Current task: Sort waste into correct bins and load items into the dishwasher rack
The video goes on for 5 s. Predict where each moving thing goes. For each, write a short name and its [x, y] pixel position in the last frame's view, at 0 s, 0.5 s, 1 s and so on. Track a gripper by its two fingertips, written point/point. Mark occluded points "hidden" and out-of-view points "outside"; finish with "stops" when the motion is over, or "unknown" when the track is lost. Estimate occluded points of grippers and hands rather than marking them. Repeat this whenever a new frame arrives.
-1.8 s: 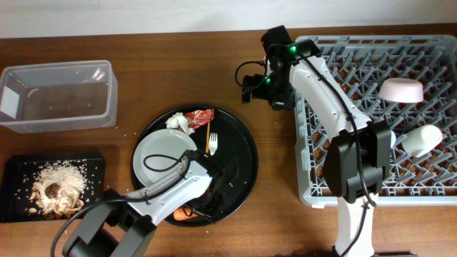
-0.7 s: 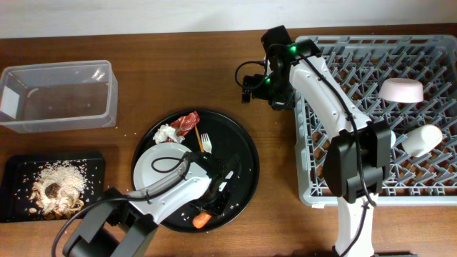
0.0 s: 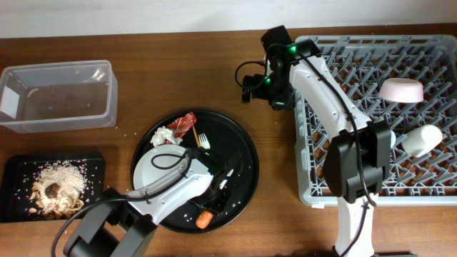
orange carrot: [211, 211] [210, 211] [178, 175] [101, 167] [64, 175] stops
crumpled white napkin: [165, 138] [165, 138] [165, 138] [165, 138] [165, 138] [165, 138] [165, 138] [166, 139] [161, 119] hidden [93, 111]
robot's left gripper: [205, 206]/[216, 211] [207, 209]/[214, 212] [211, 189]/[218, 192] [85, 162]/[91, 157] [54, 180]/[60, 169] [82, 156]/[89, 147] [154, 129]/[174, 119] [166, 134]/[169, 132] [158, 114]/[158, 114] [83, 82]/[83, 82] [55, 98]/[88, 81]

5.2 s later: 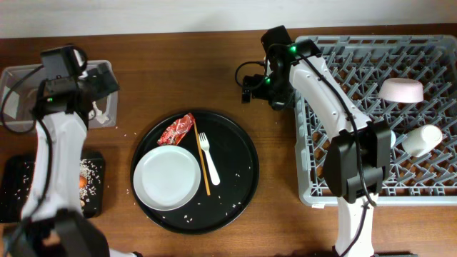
red wrapper: [176, 129] [176, 129] [176, 131] hidden [176, 131] hidden hidden [73, 104] stops
robot's left gripper: [72, 88]/[108, 74] [167, 119]/[200, 123] [163, 129]/[189, 137] [172, 129]/[178, 131] [176, 128]/[176, 128] [110, 65]/[110, 65] [56, 92]/[91, 79] [103, 141]/[139, 131] [124, 195]/[157, 183] [142, 165]/[178, 181] [136, 163]/[173, 175]

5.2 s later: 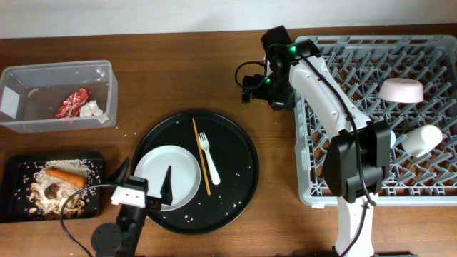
white plastic fork: [209, 158] [209, 158] [209, 158] [209, 158] [209, 158] [209, 158] [212, 157] [221, 153] hidden hidden hidden
robot's left gripper: [128, 158]/[167, 167] [121, 163]/[159, 164] stops
robot's right gripper: [244, 101]/[274, 106] [244, 101]/[274, 106] [244, 101]/[274, 106] [243, 101]/[274, 107] [210, 146]/[243, 145] [201, 149]/[232, 141] [206, 160]/[228, 154] [223, 158]/[224, 158] [311, 78]/[315, 78] [287, 86]/[295, 87] [187, 131]/[207, 127]

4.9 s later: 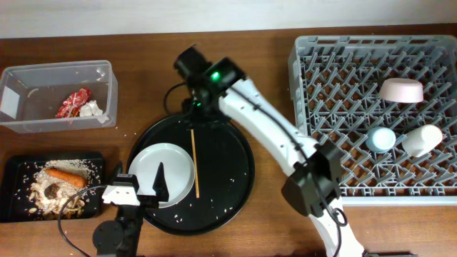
wooden chopstick: [194, 158] [194, 158] [226, 136] [278, 98] [319, 99] [308, 110] stops
white round plate: [161, 176] [161, 176] [161, 174] [161, 172] [161, 172] [161, 172] [161, 172] [162, 173] [181, 159] [269, 79] [358, 56]
robot's right gripper: [191, 124]/[213, 119] [191, 140]/[209, 137] [201, 145]/[201, 145] [272, 79]/[272, 79] [314, 81]/[322, 82] [260, 98]/[281, 97] [176, 169]/[203, 158] [190, 171]/[202, 167] [201, 165]/[201, 165] [327, 74]/[327, 74] [398, 63]/[399, 63]

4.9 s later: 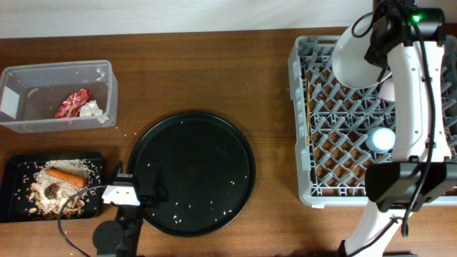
white round plate: [362, 54] [342, 65] [343, 69] [333, 65] stops
robot's right gripper: [399, 62]/[399, 63] [376, 68]/[376, 68] [376, 70]/[376, 70] [334, 74]/[373, 79] [342, 132]/[389, 143] [327, 135]/[370, 145] [348, 165]/[393, 174] [335, 165]/[377, 173] [338, 163]/[381, 166] [336, 161]/[373, 165] [337, 146]/[373, 149]

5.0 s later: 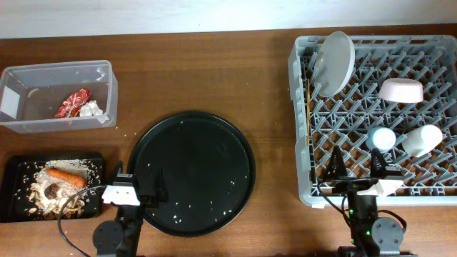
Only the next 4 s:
robot's left gripper: [120, 163]/[158, 164] [120, 163]/[158, 164] [120, 163]/[158, 164] [120, 163]/[158, 164] [118, 163]/[156, 163] [112, 165]/[150, 162] stops

